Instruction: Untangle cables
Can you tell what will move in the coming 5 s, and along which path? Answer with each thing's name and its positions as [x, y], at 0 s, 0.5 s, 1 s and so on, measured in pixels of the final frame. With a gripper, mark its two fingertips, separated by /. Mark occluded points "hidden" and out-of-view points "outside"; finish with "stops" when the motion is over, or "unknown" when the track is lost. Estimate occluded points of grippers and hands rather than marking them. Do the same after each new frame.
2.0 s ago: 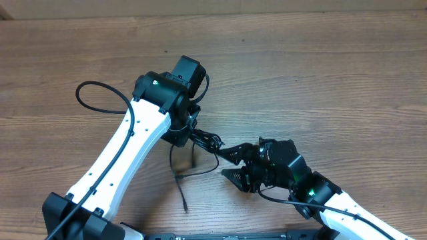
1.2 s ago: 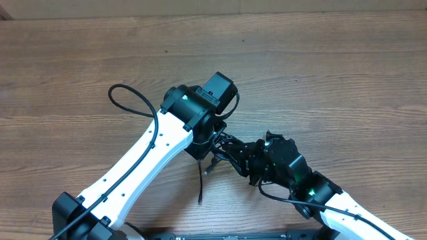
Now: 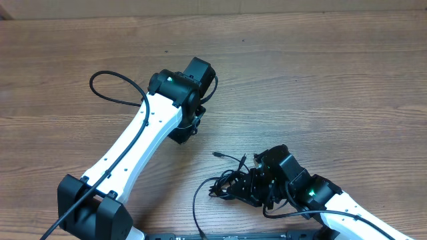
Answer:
tangled black cable bundle: [227, 184] [225, 150] [226, 145] [228, 144] [230, 145] [231, 146] [232, 145] [233, 146] [234, 146] stops
robot's left gripper: [184, 131]/[185, 130] [205, 148]/[222, 139] [195, 158]/[225, 141] [216, 162]/[223, 153] [212, 162]/[221, 150] [196, 155]/[214, 128] [205, 167]/[223, 145] [205, 166]/[217, 146] [211, 161]/[219, 145] [216, 165]/[223, 152] [220, 162]/[227, 149]
robot's right gripper: [230, 192]/[231, 193] [224, 156]/[226, 157] [227, 148]/[229, 150] [227, 150]/[229, 152] [229, 153]/[231, 155] [231, 154]/[233, 156] stops

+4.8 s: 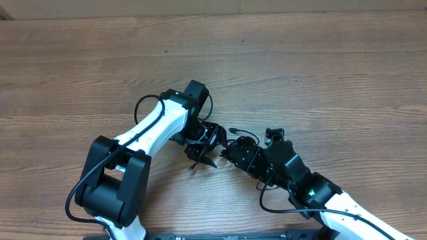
tangled black cable bundle: [237, 147] [238, 147] [238, 148] [238, 149] [238, 155] [239, 164] [238, 162] [232, 175] [238, 179] stops
robot's left gripper: [217, 166]/[227, 148] [222, 159]/[227, 150] [225, 156]/[227, 153] [226, 154]/[226, 154] [217, 148]/[217, 147] [190, 151]/[190, 151] [172, 149]/[173, 149] [173, 146]/[173, 145] [182, 150]/[185, 147] [181, 153]/[190, 146] [177, 153]/[192, 142]
robot's right gripper: [233, 153]/[235, 155] [233, 153]/[235, 155] [233, 153]/[235, 155] [233, 152]/[236, 155] [243, 168]/[245, 170] [251, 174]/[256, 178] [242, 173]/[252, 179] [215, 171]/[223, 174] [239, 179]/[252, 187] [254, 169]/[268, 179] [257, 171]/[271, 178]

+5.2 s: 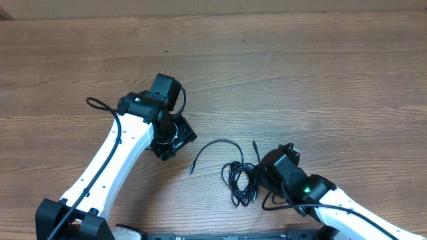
tangled black cable bundle: [239, 178] [235, 177] [232, 175] [232, 175] [232, 174] [232, 174] [232, 174] [232, 174] [232, 174] [229, 170] [222, 161]
robot's left gripper: [176, 153]/[192, 141] [175, 155]/[192, 142] [165, 156]/[181, 142] [154, 165]/[180, 143] [154, 163]/[182, 144] [158, 164]/[191, 151] [175, 162]/[212, 158] [193, 155]/[222, 151] [205, 148]/[225, 154] [220, 156]/[237, 169] [226, 160]/[236, 168]
robot's right gripper: [255, 171]/[268, 178] [238, 165]/[243, 166] [223, 149]/[224, 149] [222, 149]/[245, 153] [248, 136]/[276, 140] [269, 151]/[297, 154] [271, 159]/[301, 164] [273, 163]/[303, 168] stops

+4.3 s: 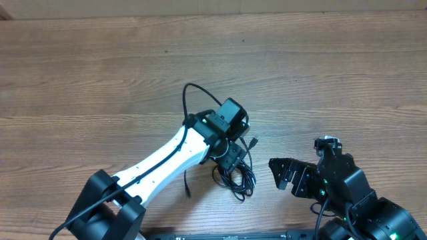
tangled black cable bundle: [232, 174] [225, 164] [217, 155] [209, 145] [216, 140] [205, 141] [212, 144] [210, 145] [208, 146] stops
robot's left gripper: [218, 150]/[236, 162] [224, 157]/[240, 169] [224, 157]/[225, 158] [200, 146]/[200, 146] [205, 136]/[205, 136] [190, 136]/[190, 136] [200, 140]/[200, 140] [195, 141]/[195, 142] [201, 137]/[201, 137] [201, 136]/[201, 136] [197, 137]/[197, 137]
robot's right gripper: [273, 163]/[303, 168] [273, 162]/[303, 167] [272, 161]/[302, 166] [272, 156]/[299, 167] [248, 150]/[266, 159] [218, 143]/[233, 160] [210, 131]/[223, 156] [220, 128]/[227, 148] [219, 134]/[224, 149] [221, 140]/[221, 140] [238, 160]/[242, 166]

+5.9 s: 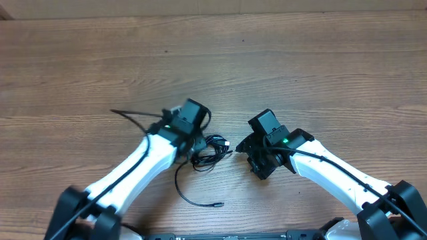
tangled black cable bundle: [207, 155] [207, 155] [207, 156] [206, 156] [202, 146] [196, 134] [190, 136] [188, 136] [185, 142] [187, 149] [198, 151]
robot's left gripper: [182, 146]/[198, 139] [190, 145]/[201, 145] [189, 157]/[198, 156] [193, 156]/[193, 155] [193, 138]/[194, 138] [179, 133]/[179, 133] [174, 135]/[175, 135] [173, 136]/[174, 136] [168, 142]/[168, 141] [167, 146]/[168, 146] [183, 147]/[183, 147]
robot's right gripper: [239, 152]/[252, 169] [238, 151]/[253, 169] [237, 151]/[254, 170] [238, 150]/[255, 169] [225, 147]/[246, 165] [202, 138]/[217, 139] [205, 141]/[205, 141] [210, 153]/[212, 152] [232, 148]/[235, 149] [248, 147]/[253, 147] [243, 146]/[255, 143]

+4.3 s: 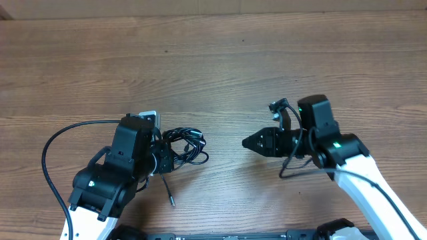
tangled black cable bundle: [182, 148] [194, 150] [205, 153] [214, 152] [219, 147] [224, 142] [226, 139] [222, 137] stops
robot's left gripper: [167, 148]/[167, 148] [169, 146]/[170, 146] [198, 149]/[198, 150] [202, 147]/[202, 147] [201, 143]/[201, 143] [215, 147]/[215, 147] [204, 144]/[204, 144] [179, 137]/[202, 133] [193, 131]/[194, 131] [207, 129]/[211, 129] [205, 131]/[210, 131]
robot's right gripper: [245, 144]/[248, 144] [244, 146]/[256, 143] [234, 147]/[244, 142] [219, 158]/[222, 156] [219, 155]/[220, 154] [228, 140]/[236, 139] [237, 136]/[262, 140] [238, 141]/[268, 145] [240, 144]/[271, 149] stops

